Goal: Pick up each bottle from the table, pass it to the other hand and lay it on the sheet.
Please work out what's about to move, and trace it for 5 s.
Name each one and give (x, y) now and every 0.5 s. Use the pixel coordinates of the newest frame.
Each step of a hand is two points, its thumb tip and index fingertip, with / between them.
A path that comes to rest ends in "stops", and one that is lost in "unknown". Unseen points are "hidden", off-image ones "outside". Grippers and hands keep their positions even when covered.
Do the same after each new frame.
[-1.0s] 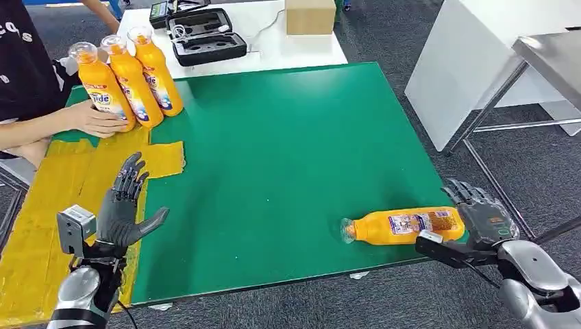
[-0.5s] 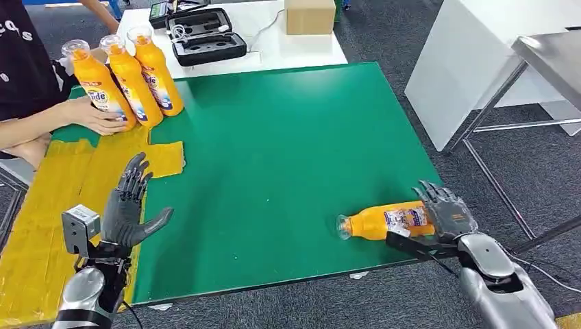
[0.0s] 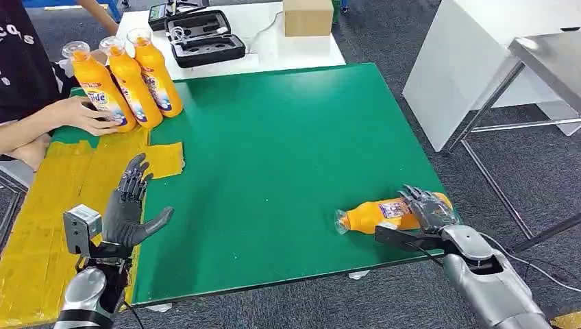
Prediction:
orange detergent bottle: (398, 214) (399, 213) (397, 212) (362, 169) (320, 140) (248, 170) (233, 178) (232, 182) (225, 181) (199, 166) (151, 175)
left robot hand: (172, 210)/(143, 154) (171, 210)/(143, 156) (171, 210)/(143, 156) (198, 202)/(180, 144) (224, 196)/(215, 133) (240, 196)/(237, 124) (244, 198)/(240, 133) (245, 200)/(239, 148) (242, 198)/(233, 156) (221, 176)/(211, 142) (183, 186)/(175, 156)
right robot hand: (396, 231)/(399, 192) (398, 228)/(401, 197) (396, 226)/(400, 196) (351, 189)/(369, 164) (305, 166)/(329, 141) (252, 194)/(260, 157) (241, 203)/(246, 163) (241, 207)/(246, 167) (244, 210)/(252, 166) (256, 206)/(284, 149) (289, 192)/(327, 135)
human hand: (92, 99)/(113, 115) (71, 78)/(69, 75) (85, 79)/(94, 81) stops

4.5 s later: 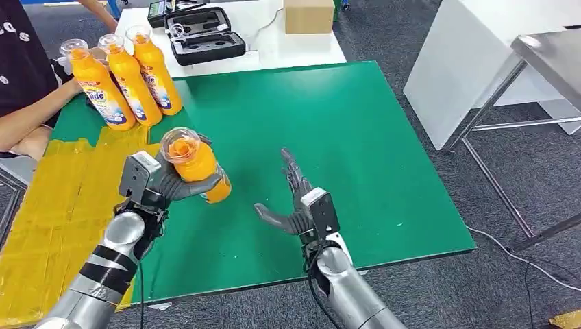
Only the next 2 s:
orange detergent bottle: (199, 166) (151, 175) (103, 184) (109, 194) (122, 196)
left robot hand: (221, 176)/(211, 142) (183, 186)/(175, 156) (145, 195)/(139, 171) (151, 200)/(147, 172) (168, 195)/(156, 160)
right robot hand: (256, 206)/(284, 149) (289, 192)/(327, 135) (322, 178)/(370, 122) (320, 181)/(366, 125) (315, 185)/(360, 131)

